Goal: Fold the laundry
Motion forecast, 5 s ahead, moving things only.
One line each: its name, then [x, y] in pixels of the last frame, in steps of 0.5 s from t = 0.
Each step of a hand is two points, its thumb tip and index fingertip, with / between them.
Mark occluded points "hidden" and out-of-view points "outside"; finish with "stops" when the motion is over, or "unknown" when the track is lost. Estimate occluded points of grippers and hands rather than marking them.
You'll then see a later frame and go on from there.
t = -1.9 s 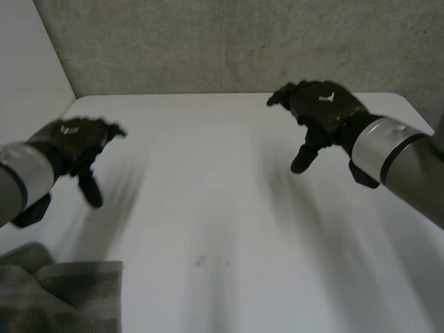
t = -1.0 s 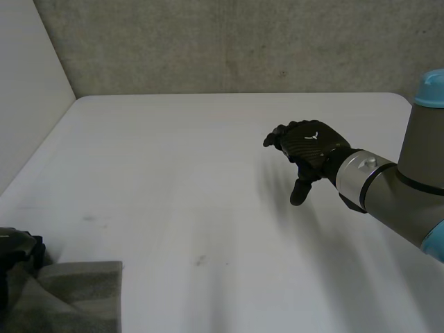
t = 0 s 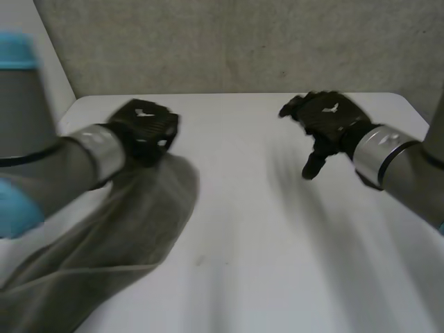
gray towel: [101, 246] [115, 253] [129, 259] [132, 260] [132, 260] [139, 257] [157, 250] [161, 247] [162, 246] [208, 190] [244, 162]
left robot hand: [151, 163]/[166, 148] [164, 159]/[185, 120] [176, 154]/[205, 92] [148, 206]/[179, 141] [109, 272]/[141, 209] [88, 304]/[116, 253] [93, 287]/[112, 262] [110, 269]/[129, 240] [118, 263]/[136, 236] [131, 215]/[146, 192] [133, 166]/[148, 142]
right robot hand: [307, 176]/[280, 115] [331, 160]/[310, 98] [355, 145]/[340, 82] [320, 166]/[306, 118] [271, 196]/[256, 168] [252, 207]/[237, 190] [279, 192]/[265, 170] [287, 186]/[273, 164] [289, 184]/[274, 161] [306, 147]/[293, 123] [335, 125]/[322, 101]

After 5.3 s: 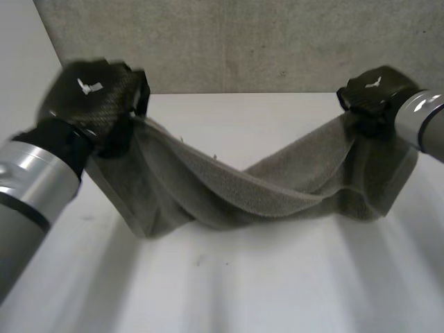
gray towel: [246, 184] [236, 195] [223, 176] [216, 166] [212, 166] [212, 170] [232, 187] [242, 169] [226, 74] [229, 160] [232, 162]
left robot hand: [121, 148]/[139, 117] [138, 154]/[154, 131] [149, 106]/[169, 75] [149, 84]/[172, 50] [142, 79]/[166, 44] [129, 89]/[153, 57] [112, 152]/[127, 130] [138, 149]/[150, 132] [116, 80]/[128, 58] [110, 183]/[120, 164] [100, 182]/[110, 163]
right robot hand: [361, 132]/[345, 110] [334, 166]/[317, 126] [315, 196]/[302, 151] [296, 212]/[288, 178] [281, 214]/[276, 186] [290, 202]/[284, 180] [370, 150]/[355, 128] [353, 135]/[339, 114] [349, 89]/[335, 61] [326, 198]/[316, 170] [340, 206]/[334, 166]

